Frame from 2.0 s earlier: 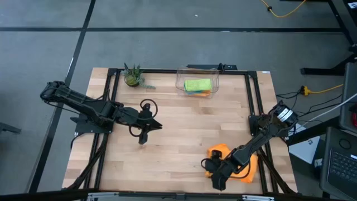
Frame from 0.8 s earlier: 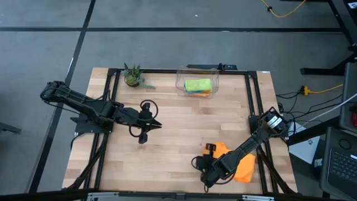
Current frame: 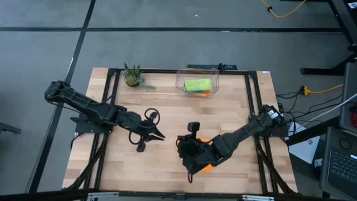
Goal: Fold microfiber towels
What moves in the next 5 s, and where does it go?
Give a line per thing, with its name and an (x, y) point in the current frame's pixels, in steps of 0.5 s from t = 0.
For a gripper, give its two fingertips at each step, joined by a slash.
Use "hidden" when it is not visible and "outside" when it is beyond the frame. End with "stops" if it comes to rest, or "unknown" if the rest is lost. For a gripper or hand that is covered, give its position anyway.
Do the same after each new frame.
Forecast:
orange microfiber towel: (200, 154) (198, 154) (189, 152) (181, 150) (181, 147) (181, 146) (181, 145) (180, 145) (180, 144) (177, 139) (173, 144)
robot's left gripper: (165, 138)/(164, 139) (176, 136)/(173, 143) (182, 135)/(179, 143) (174, 145)/(171, 151) (175, 146)/(172, 152) (174, 151)/(172, 156) (173, 149)/(170, 155) (171, 148)/(169, 153) (169, 149)/(169, 149) (159, 145)/(159, 145) (153, 136)/(153, 136)
robot's right gripper: (179, 137)/(179, 137) (177, 138)/(177, 138) (175, 137)/(175, 137) (181, 132)/(181, 132) (181, 127)/(181, 127) (181, 127)/(181, 127) (184, 127)/(184, 127) (184, 127)/(184, 127) (184, 127)/(184, 127) (188, 124)/(188, 124) (187, 133)/(187, 133)

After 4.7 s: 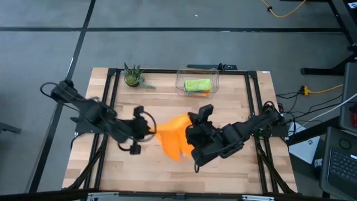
orange microfiber towel: (176, 136) (172, 150) (170, 154) (170, 140) (171, 133) (172, 137) stops
robot's left gripper: (156, 133)/(156, 133) (151, 148)/(151, 148) (143, 136)/(143, 136) (145, 118)/(145, 118) (145, 120)/(145, 120) (151, 140)/(151, 140) (150, 153)/(150, 154) (154, 158)/(153, 165) (145, 153)/(143, 159) (146, 135)/(144, 142) (136, 126)/(135, 133)
robot's right gripper: (189, 115)/(189, 115) (189, 143)/(189, 143) (187, 123)/(187, 123) (178, 102)/(178, 102) (182, 109)/(182, 109) (188, 129)/(188, 129) (190, 141)/(190, 140) (195, 148)/(196, 140) (196, 145)/(196, 138) (186, 130)/(188, 124) (173, 135)/(176, 129)

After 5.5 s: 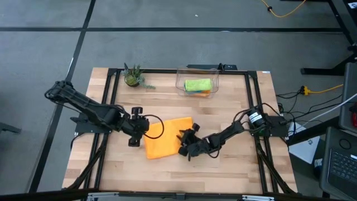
orange microfiber towel: (170, 137) (171, 137) (171, 136) (172, 136) (172, 136) (172, 136) (167, 141) (160, 146) (164, 141) (165, 139) (162, 141)
robot's left gripper: (146, 125)/(146, 132) (154, 138)/(154, 145) (160, 147)/(160, 154) (160, 148)/(159, 155) (165, 148)/(164, 154) (160, 134)/(158, 140) (144, 117)/(145, 124) (142, 119)/(143, 126) (142, 123)/(142, 129) stops
robot's right gripper: (177, 136)/(180, 131) (180, 128)/(184, 123) (181, 131)/(185, 126) (185, 127)/(189, 122) (180, 126)/(183, 120) (173, 130)/(177, 126) (163, 132)/(167, 128) (156, 154)/(155, 149) (158, 145)/(156, 139) (156, 134)/(160, 129) (157, 138)/(160, 133)

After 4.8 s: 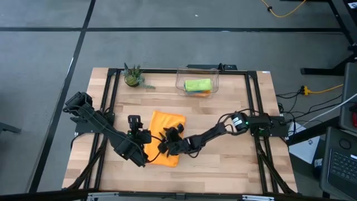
orange microfiber towel: (165, 139) (162, 141) (162, 141) (162, 141) (162, 141) (162, 141) (163, 141) (164, 142) (165, 142) (165, 143) (166, 147)
robot's left gripper: (142, 124)/(143, 131) (143, 124)/(143, 131) (144, 126)/(145, 133) (156, 149)/(157, 156) (150, 164)/(150, 171) (151, 164)/(151, 173) (153, 167)/(153, 177) (152, 164)/(151, 173) (153, 164)/(152, 169) (152, 165)/(152, 165) (151, 175)/(151, 175)
robot's right gripper: (159, 132)/(163, 128) (156, 138)/(157, 132) (163, 143)/(164, 136) (173, 159)/(174, 152) (180, 170)/(179, 163) (180, 172)/(178, 161) (180, 169)/(178, 159) (182, 167)/(181, 158) (182, 163)/(182, 161) (182, 162)/(182, 162) (182, 170)/(182, 170)

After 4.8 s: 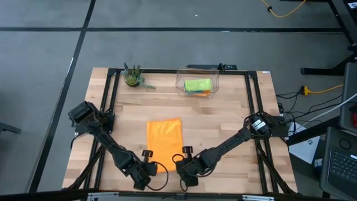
orange microfiber towel: (166, 146) (166, 149) (165, 145) (165, 144) (164, 143) (164, 142) (164, 142) (164, 143) (158, 146) (172, 144) (176, 143)
robot's left gripper: (151, 172)/(151, 172) (151, 171)/(151, 171) (149, 146)/(149, 146) (149, 137)/(149, 138) (148, 130)/(148, 136) (137, 123)/(137, 129) (135, 125)/(136, 131) (137, 123)/(139, 129) (138, 123)/(139, 129) (139, 125)/(141, 130) (145, 128)/(147, 133)
robot's right gripper: (182, 167)/(182, 167) (180, 163)/(180, 163) (176, 140)/(176, 140) (176, 134)/(176, 132) (177, 133)/(177, 128) (186, 130)/(186, 126) (174, 152)/(175, 148) (157, 139)/(160, 137) (153, 154)/(152, 150) (169, 150)/(168, 147) (200, 146)/(198, 142)

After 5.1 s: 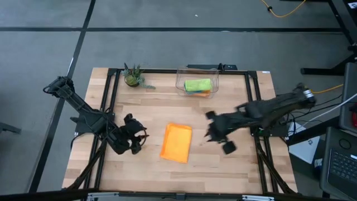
orange microfiber towel: (176, 143) (176, 143) (176, 143) (176, 143) (182, 145) (190, 147) stops
robot's left gripper: (147, 129)/(149, 135) (157, 138)/(160, 143) (176, 144)/(178, 149) (166, 142)/(169, 147) (172, 156)/(175, 160) (184, 160)/(186, 164) (188, 168)/(188, 172) (198, 164)/(197, 169) (203, 154)/(200, 164) (199, 150)/(196, 162) (188, 159)/(187, 171)
robot's right gripper: (206, 143)/(204, 138) (217, 141)/(216, 137) (223, 145)/(221, 141) (227, 151)/(225, 147) (226, 149)/(224, 145) (226, 149)/(224, 145) (221, 158)/(219, 154) (218, 159)/(216, 152) (218, 161)/(214, 149) (218, 163)/(214, 151) (210, 169)/(205, 158)

